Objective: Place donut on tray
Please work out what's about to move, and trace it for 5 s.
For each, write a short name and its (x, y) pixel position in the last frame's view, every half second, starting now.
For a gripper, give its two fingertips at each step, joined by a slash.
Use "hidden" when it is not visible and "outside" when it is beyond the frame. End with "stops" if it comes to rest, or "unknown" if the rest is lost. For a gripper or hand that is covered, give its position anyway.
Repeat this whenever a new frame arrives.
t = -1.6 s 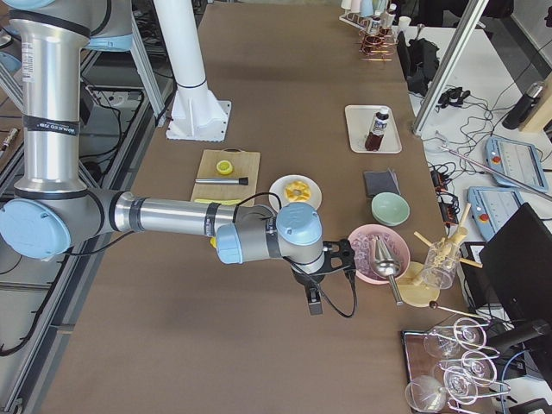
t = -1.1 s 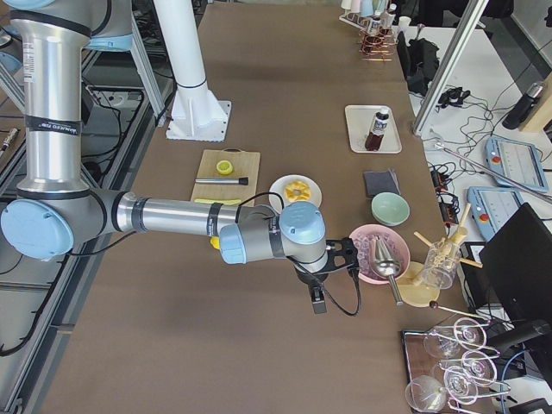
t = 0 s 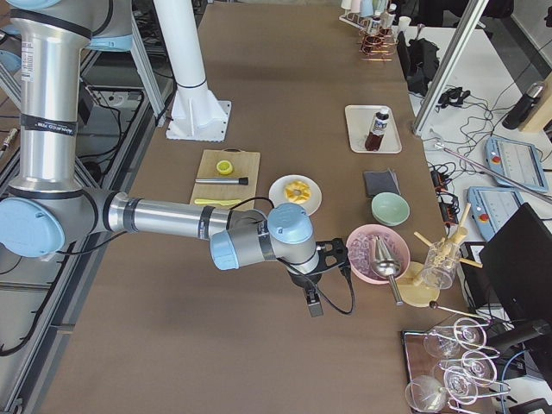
white round plate: (295, 196) (295, 196) (295, 196) (295, 196) (295, 196) (295, 196) (295, 196) (295, 196) (300, 184) (306, 169) (312, 153)
yellow glazed donut: (298, 191) (298, 191) (298, 191) (298, 191) hidden hidden hidden hidden hidden hidden (315, 147)
left gripper: (317, 316)/(316, 310) (315, 305)/(314, 300) (314, 295)/(313, 290) (312, 284)/(311, 279) (314, 256)/(314, 250) (313, 237)/(313, 230) (308, 231)/(307, 225) (302, 225)/(302, 219) (303, 211)/(303, 206) (306, 195)/(306, 190) (309, 178)/(309, 174)

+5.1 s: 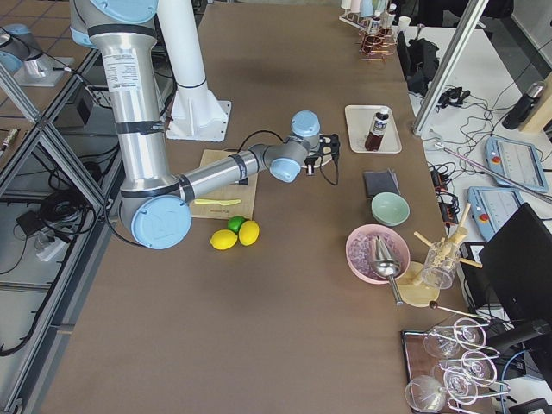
white round plate: (313, 150) (314, 122) (312, 106) (308, 98) (303, 93) (298, 89) (296, 87) (296, 86) (296, 86) (297, 86) (306, 88)
yellow glazed donut: (315, 147) (317, 119) (315, 103) (310, 95) (306, 90) (301, 87) (299, 85) (299, 84) (299, 84) (300, 84) (308, 86)
left gripper: (310, 175)/(310, 171) (310, 143)/(310, 139) (306, 125)/(306, 122) (302, 117)/(302, 114) (297, 112)/(297, 108) (291, 108)/(291, 104) (288, 105)/(288, 102) (287, 104)/(287, 100) (288, 103)/(288, 100) (289, 103)/(289, 100) (291, 109)/(291, 105)
right gripper: outside (302, 27)/(302, 24) (299, 42)/(299, 39) (295, 56)/(295, 53) (293, 62)/(293, 59) (294, 66)/(294, 63) (293, 69)/(293, 66) (292, 72)/(292, 69) (292, 73)/(292, 70) (292, 73)/(292, 71) (299, 74)/(300, 72)

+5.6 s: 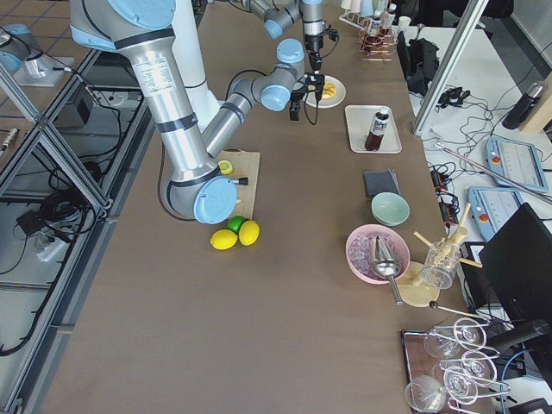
white round plate: (324, 91) (345, 100) (366, 109) (375, 115) (374, 120) stops
yellow glazed donut: (324, 90) (345, 98) (366, 107) (373, 113) (372, 118) stops
left gripper: (294, 121)/(294, 116) (293, 134)/(293, 128) (293, 146)/(293, 141) (293, 153)/(293, 148) (294, 156)/(294, 151) (310, 176)/(310, 170) (326, 195)/(326, 190) (330, 224)/(329, 219) (322, 260)/(322, 255) (315, 291)/(314, 286) (310, 293)/(309, 288)
right gripper: (317, 77)/(317, 74) (335, 87)/(336, 85) (354, 98)/(355, 96) (362, 104)/(363, 102) (362, 107)/(364, 104) (349, 75)/(350, 72) (335, 42)/(336, 39) outside outside outside outside

